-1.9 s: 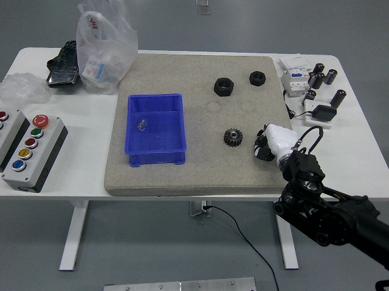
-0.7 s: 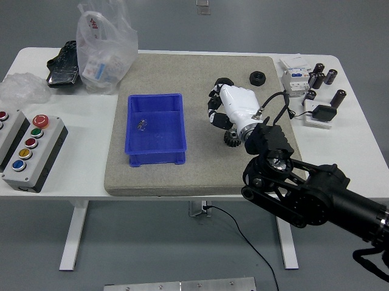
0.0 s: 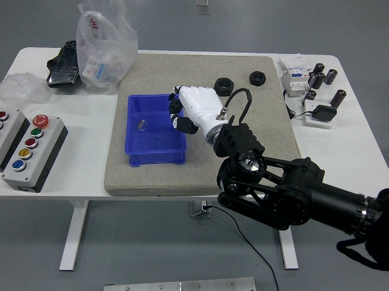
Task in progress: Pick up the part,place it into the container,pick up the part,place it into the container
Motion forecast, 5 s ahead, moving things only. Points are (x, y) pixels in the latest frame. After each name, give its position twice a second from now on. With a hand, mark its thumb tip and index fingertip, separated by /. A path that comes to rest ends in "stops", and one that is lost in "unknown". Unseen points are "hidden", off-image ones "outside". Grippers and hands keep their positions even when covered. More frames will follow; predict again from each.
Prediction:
small black gear: (174, 110) (161, 121) (164, 130) (165, 139) (166, 140) (161, 146) (157, 150) stops
white and black robot hand: (173, 115)/(173, 105) (160, 126)/(159, 117) (163, 135)/(162, 127) (164, 144)/(163, 135) (165, 145)/(164, 136) (164, 143)/(163, 131) (175, 122)/(174, 109) (204, 110)/(206, 94) (219, 124)/(227, 108) (224, 135)/(233, 118) (223, 142)/(234, 125)

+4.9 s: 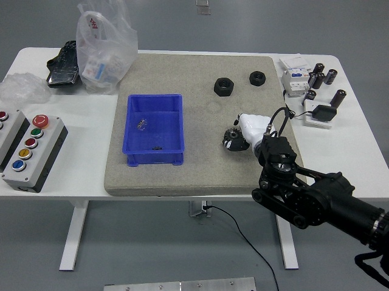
large black gear: (233, 137) (233, 137) (233, 137) (233, 137) (233, 137) (233, 137) (233, 135) (233, 129) (226, 119) (216, 110) (187, 111)
white and black robot hand: (224, 141)/(235, 124) (222, 143)/(234, 126) (221, 144)/(233, 128) (222, 143)/(232, 129) (225, 143)/(232, 130) (225, 142)/(232, 130) (226, 141)/(232, 128) (225, 134)/(232, 121) (219, 123)/(227, 110) (209, 113)/(218, 100) (181, 116)/(187, 101)

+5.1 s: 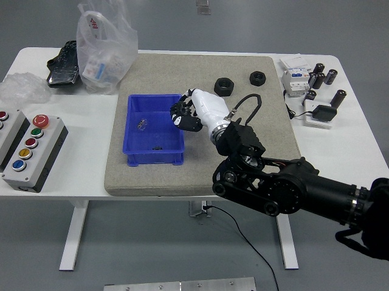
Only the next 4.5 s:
large black gear: (180, 112) (150, 123) (152, 125) (153, 127) (160, 124) (162, 124) stops
white and black robot hand: (174, 117)/(179, 102) (147, 131)/(148, 112) (148, 133)/(150, 114) (149, 134)/(151, 116) (156, 131)/(159, 112) (160, 126)/(165, 104) (177, 103)/(188, 84) (230, 63)/(247, 48) (277, 43)/(296, 30) (321, 41)/(340, 32)

